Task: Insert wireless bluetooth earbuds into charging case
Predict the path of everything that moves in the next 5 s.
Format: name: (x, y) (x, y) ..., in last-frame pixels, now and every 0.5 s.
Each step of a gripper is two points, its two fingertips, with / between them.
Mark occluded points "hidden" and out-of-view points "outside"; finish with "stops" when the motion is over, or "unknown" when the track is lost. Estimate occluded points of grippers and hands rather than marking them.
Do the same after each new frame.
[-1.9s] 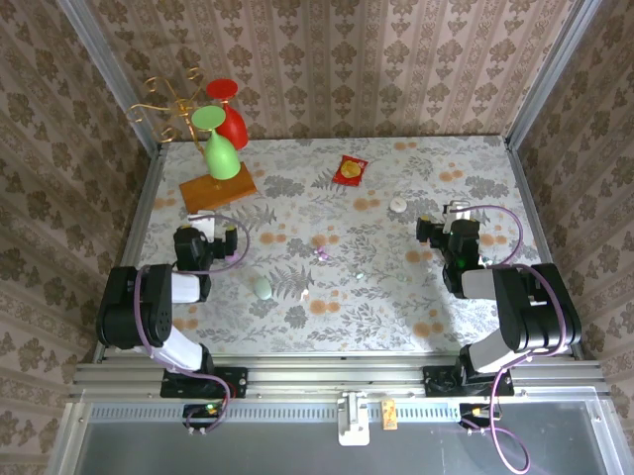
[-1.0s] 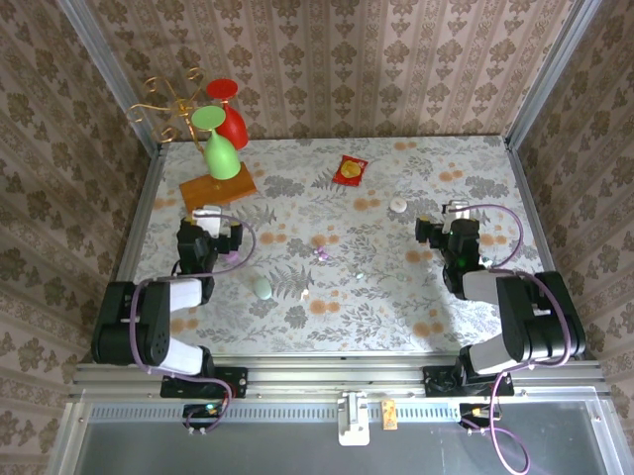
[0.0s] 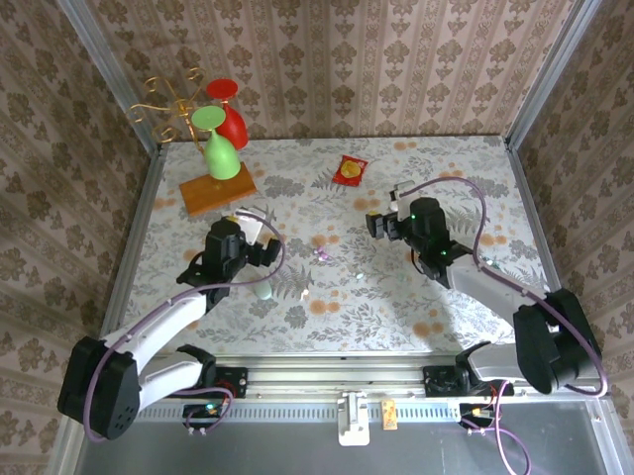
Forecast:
mint green charging case: (262, 287) hidden hidden hidden hidden hidden hidden (324, 281) hidden hidden (348, 262)
left gripper: (232, 218)/(277, 239) (239, 237)/(275, 257) (246, 257)/(273, 274) (254, 277)/(271, 292) (275, 277)/(291, 290) (296, 276)/(311, 289) (317, 276)/(331, 287) (315, 265)/(337, 282) (319, 269)/(336, 285) (323, 270)/(333, 287) (341, 259)/(351, 272)
right gripper: (371, 213)/(411, 193) (371, 210)/(405, 192) (371, 208)/(399, 192) (371, 206)/(392, 191) (375, 216)/(397, 201) (380, 227)/(402, 210) (385, 237)/(406, 220) (386, 247)/(405, 229) (385, 247)/(405, 229) (382, 244)/(400, 228) (368, 255)/(369, 242)

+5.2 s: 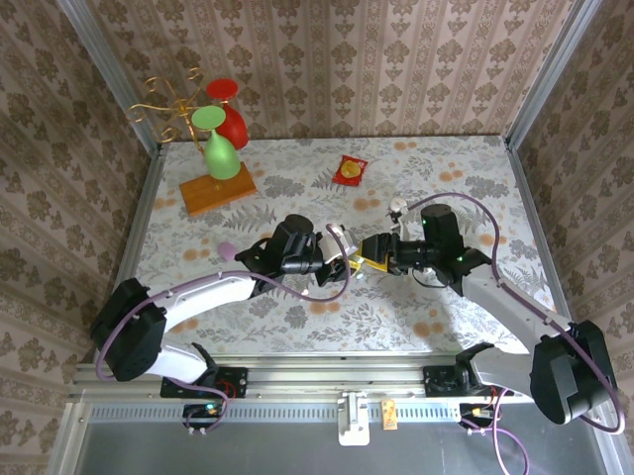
mint green charging case: (348, 262) (352, 258) (356, 232) (355, 215) (354, 214) (354, 213) (354, 213) (353, 212) (346, 217) (335, 229) (332, 239)
left gripper: (349, 254)/(359, 266) (352, 248)/(364, 269) (342, 215)/(361, 249) (346, 204)/(362, 233) (350, 201)/(364, 228) (350, 201)/(365, 227) (351, 200)/(367, 225) (350, 200)/(366, 222) (341, 206)/(357, 227) (329, 219)/(343, 241) (326, 229)/(340, 251)
right gripper: (363, 259)/(357, 248) (363, 259)/(357, 249) (368, 236)/(362, 224) (366, 223)/(362, 208) (365, 222)/(361, 207) (365, 221)/(362, 206) (365, 221)/(362, 206) (365, 221)/(363, 204) (362, 226)/(371, 206) (354, 236)/(374, 214) (339, 248)/(357, 217)

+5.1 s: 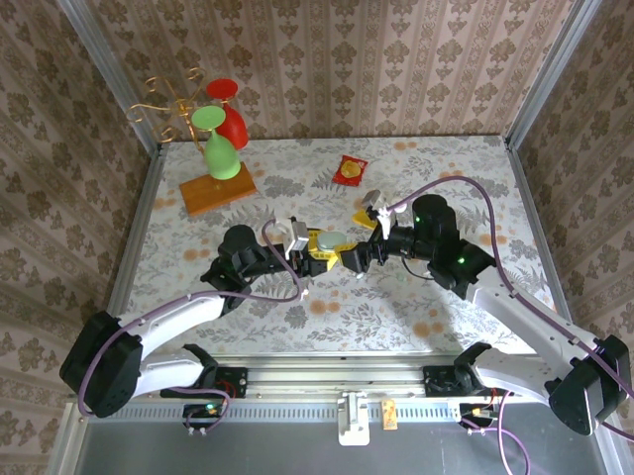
mint green charging case: (332, 240) (331, 246) (325, 243) (319, 239) (314, 239) (312, 241) (312, 241) (312, 241) (313, 241) stops
mint green earbud: (402, 278) (402, 278) (402, 278) (402, 278) (402, 278) hidden hidden hidden hidden hidden (360, 261)
left gripper: (326, 231)/(340, 253) (325, 237)/(340, 259) (320, 234)/(335, 256) (314, 232)/(330, 253) (309, 231)/(325, 253) (307, 233)/(322, 255) (307, 234)/(322, 255) (307, 234)/(323, 255) (308, 234)/(323, 255) stops
right gripper: (336, 250)/(354, 218) (338, 231)/(359, 205) (357, 243)/(374, 221) (376, 254)/(389, 237) (388, 268)/(396, 254) (391, 278)/(400, 269) (392, 282)/(402, 276) (392, 283)/(399, 278) (386, 279)/(390, 275) (377, 271)/(379, 267) (360, 260)/(361, 256)

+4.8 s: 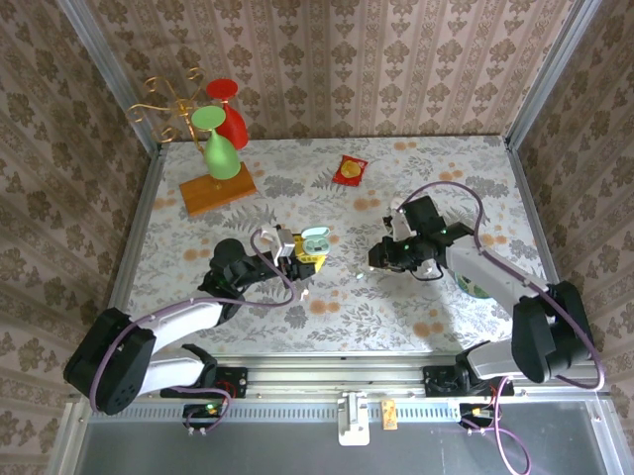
mint green earbud: (371, 268) (342, 249) (328, 248) (327, 248) (327, 248) (326, 245) (322, 245) (318, 247) stops
right gripper: (371, 267)/(372, 263) (343, 248)/(344, 244) (330, 248)/(331, 244) (329, 248)/(330, 244) (330, 248)/(331, 243) (338, 249)/(340, 243) (349, 258)/(349, 251) (361, 272)/(356, 263) (366, 279)/(356, 271) (362, 273)/(353, 265) (361, 274)/(353, 267)

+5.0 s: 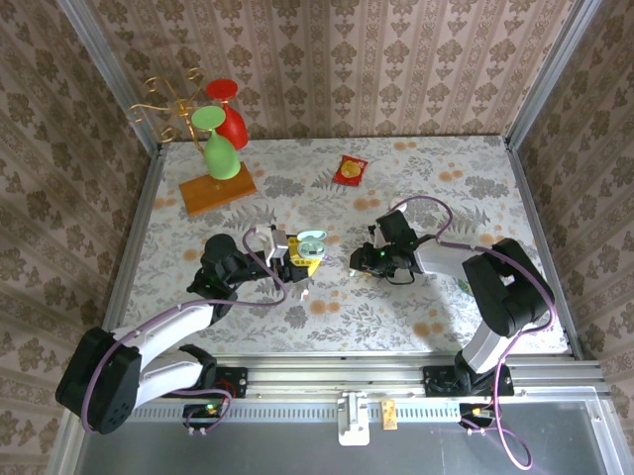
mint green earbud: (353, 272) (352, 272) (352, 272) (350, 270) (339, 257) (329, 243) (321, 232) hidden hidden hidden (304, 249)
right gripper: (361, 274)/(353, 267) (358, 271)/(350, 265) (356, 273)/(350, 268) (353, 270)/(349, 266) (342, 257)/(340, 253) (331, 243)/(330, 239) (320, 233)/(320, 228) (304, 238)/(304, 233) (297, 240)/(295, 234) (303, 244)/(300, 236) (310, 232)/(307, 224)

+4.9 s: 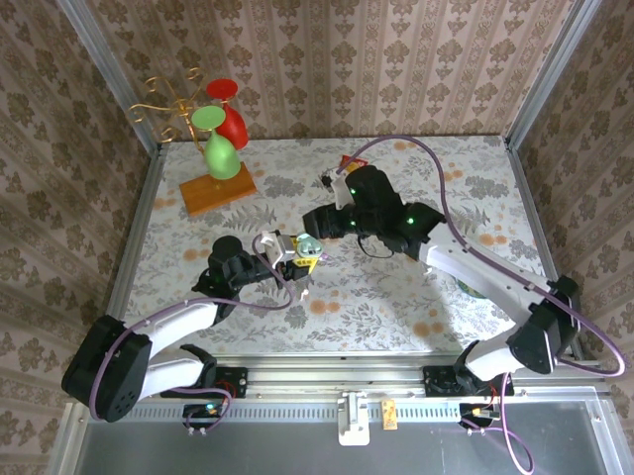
mint green charging case: (308, 245) (308, 242) (307, 238) (303, 235) (319, 225) (331, 213) (330, 207) (335, 206) stops
left gripper: (302, 237)/(318, 257) (301, 232)/(317, 252) (299, 228)/(316, 248) (297, 224)/(314, 244) (290, 226)/(313, 253) (280, 234)/(308, 261) (251, 228)/(292, 251) (213, 219)/(254, 242) (209, 236)/(243, 251) (214, 250)/(240, 259) (220, 251)/(236, 259)
right gripper: (308, 233)/(305, 225) (317, 229)/(314, 222) (318, 230)/(316, 222) (309, 237)/(305, 226) (321, 232)/(315, 220) (333, 220)/(326, 209) (332, 213)/(324, 203) (342, 211)/(339, 200) (342, 216)/(342, 204) stops

